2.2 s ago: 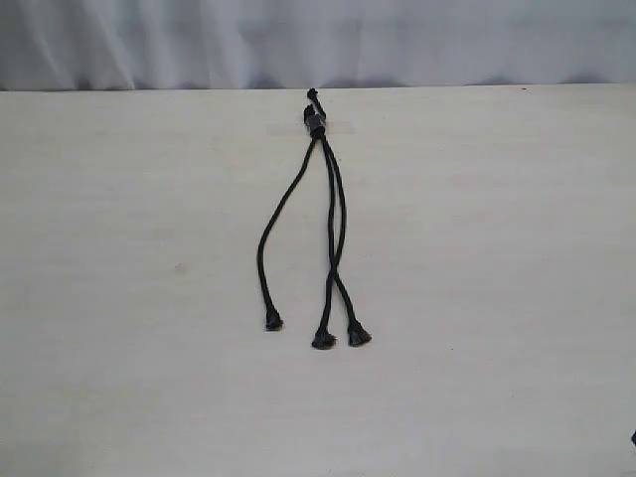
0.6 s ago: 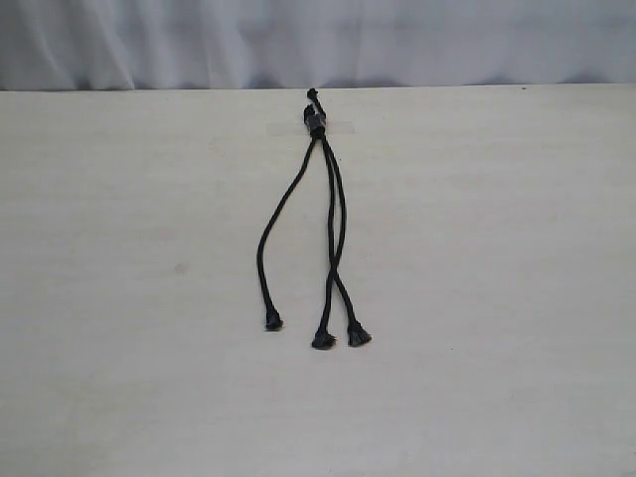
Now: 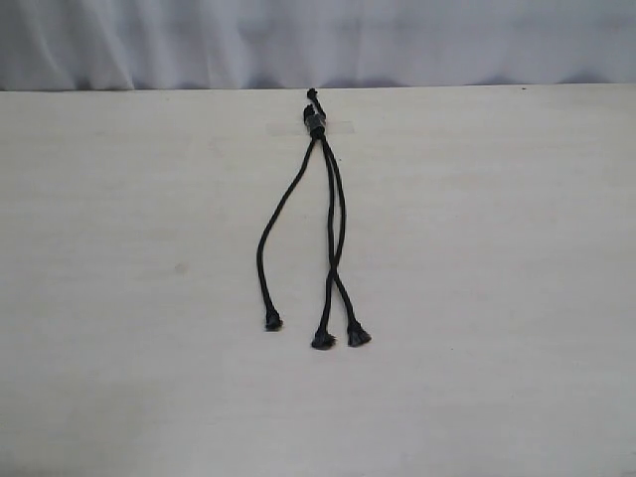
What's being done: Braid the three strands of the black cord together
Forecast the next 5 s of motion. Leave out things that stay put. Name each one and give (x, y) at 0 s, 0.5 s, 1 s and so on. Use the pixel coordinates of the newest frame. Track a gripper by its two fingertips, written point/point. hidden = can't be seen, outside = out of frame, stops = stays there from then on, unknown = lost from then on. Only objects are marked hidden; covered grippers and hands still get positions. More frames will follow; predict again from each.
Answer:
black three-strand cord: (318, 225) (318, 225) (318, 225) (319, 224) (301, 220) (294, 219) (301, 219) (341, 221) (354, 225) stops
robot's left gripper: outside (7, 240)/(7, 240) outside (6, 284)/(7, 284) (19, 275)/(19, 275) (25, 266)/(25, 266) (27, 263)/(27, 263) (96, 261)/(96, 261) (255, 253)/(256, 253) (365, 276)/(382, 282) (352, 285)/(374, 294)
robot's right gripper: outside (500, 240)/(504, 240) (340, 283)/(366, 275) (336, 296)/(347, 292) (239, 237)/(243, 236) (237, 289)/(267, 270) (299, 254)/(302, 252) (420, 294)/(424, 293) (446, 252)/(487, 251) (516, 232)/(560, 245) (516, 233)/(561, 244)

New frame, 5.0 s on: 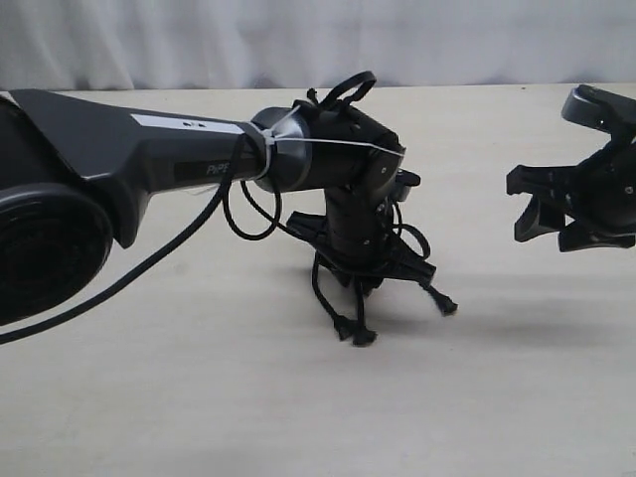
black three-strand cord: (353, 225) (350, 211) (336, 210) (339, 218) (346, 222) (347, 222) (347, 221) (348, 221) (354, 215) (362, 208) (349, 217)
robot's left gripper: (352, 285)/(374, 294) (377, 246)/(379, 247) (291, 204)/(292, 205) (301, 256)/(302, 257) (315, 262)/(319, 263) (281, 203)/(309, 216) (184, 124)/(217, 128) (189, 146)/(221, 147) (189, 148)/(222, 149) (198, 148)/(231, 148) (203, 139)/(236, 139)
robot's right gripper: (516, 233)/(561, 244) (517, 229)/(560, 239) (517, 230)/(560, 239) (517, 232)/(560, 240) (517, 230)/(560, 238) (484, 233)/(526, 239) (333, 293)/(371, 276) (336, 301)/(355, 289) (366, 262)/(369, 260) (421, 218)/(424, 216) (395, 274)/(398, 273)

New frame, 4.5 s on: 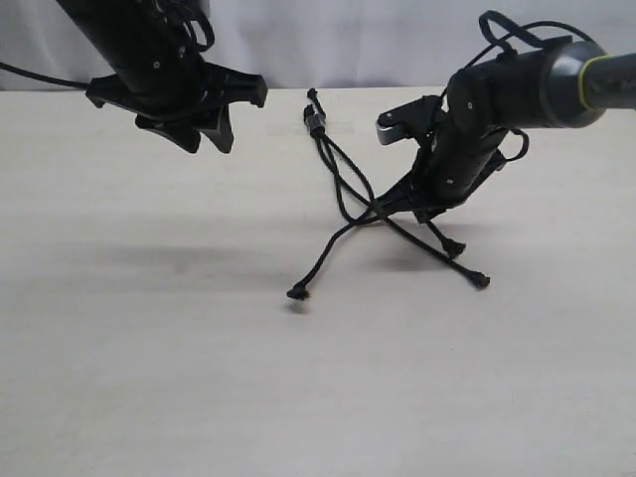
black three-strand cord: (362, 208) (349, 217) (337, 226) (346, 224) (336, 226) stops
robot's left gripper: (198, 148)/(231, 148) (203, 139)/(236, 139) (204, 138)/(236, 138) (204, 138)/(236, 138) (205, 135)/(238, 135) (213, 205)/(244, 207) (242, 257)/(271, 261) (297, 295)/(297, 295) (311, 305)/(311, 305) (150, 182)/(150, 182) outside
robot's right gripper: (421, 218)/(424, 216) (395, 274)/(398, 273) (359, 285)/(362, 284) (399, 257)/(402, 256) (369, 296)/(372, 295) (352, 302)/(355, 301) (398, 245)/(419, 246) (398, 301)/(402, 301) (384, 299)/(387, 299) (517, 258)/(521, 258) (615, 144)/(620, 142)

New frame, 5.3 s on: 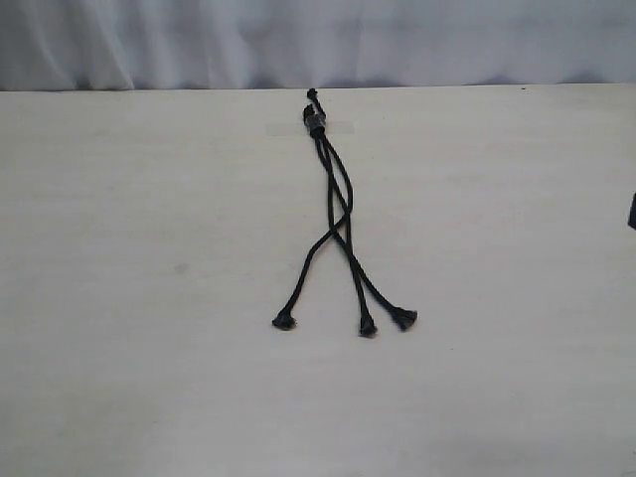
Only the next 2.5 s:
robot's right gripper: outside outside (634, 326)/outside outside stops

